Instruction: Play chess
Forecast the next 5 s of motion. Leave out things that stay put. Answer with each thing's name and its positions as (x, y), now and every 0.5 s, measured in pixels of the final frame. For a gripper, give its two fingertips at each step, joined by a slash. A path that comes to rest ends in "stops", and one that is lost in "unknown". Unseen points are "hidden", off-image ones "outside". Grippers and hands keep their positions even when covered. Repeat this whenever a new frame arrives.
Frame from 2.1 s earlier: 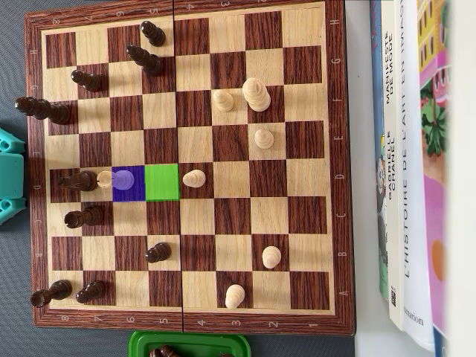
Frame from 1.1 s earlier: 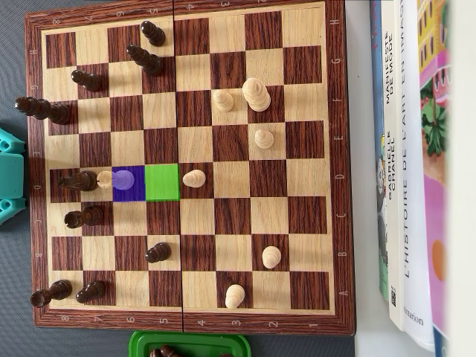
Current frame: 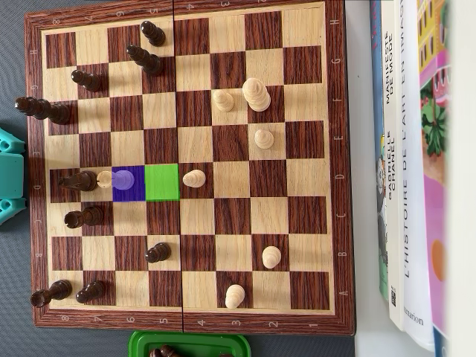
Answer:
gripper: outside outside outside outside outside outside outside outside outside outside (53, 153)/(52, 185)

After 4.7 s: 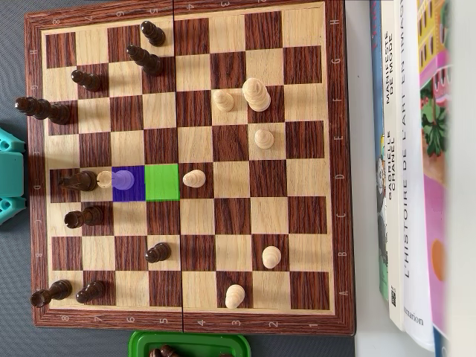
gripper: outside (44, 168)/(43, 196) (69, 160)/(68, 183) (78, 154)/(78, 173) (79, 154)/(79, 183) (97, 157)/(97, 185) (106, 161)/(105, 188) (109, 163)/(108, 189) (109, 164)/(108, 190) (109, 164)/(108, 178) (109, 164)/(109, 174)

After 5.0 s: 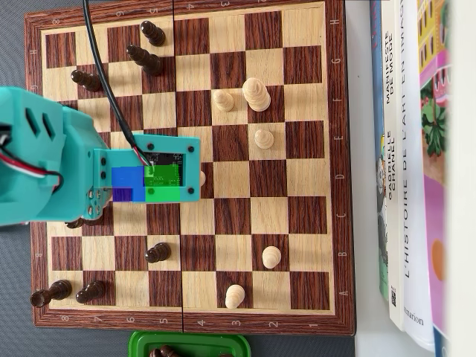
white rook: (116, 181) (118, 180) (131, 179) (144, 178) (154, 177) hidden hidden hidden (154, 175) stops
gripper: (109, 164)/(109, 174) (116, 164)/(115, 174) (136, 164)/(135, 174) (149, 164)/(148, 174) (149, 164)/(148, 175) (149, 164)/(148, 183) (136, 163)/(135, 183) (107, 161)/(106, 183) (105, 167)/(104, 190) (136, 167)/(135, 193) (142, 164)/(142, 195)

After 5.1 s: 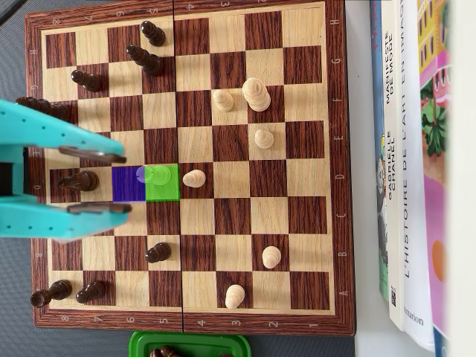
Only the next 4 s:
gripper: (138, 164)/(137, 195) (70, 151)/(70, 193) outside outside outside outside outside outside outside

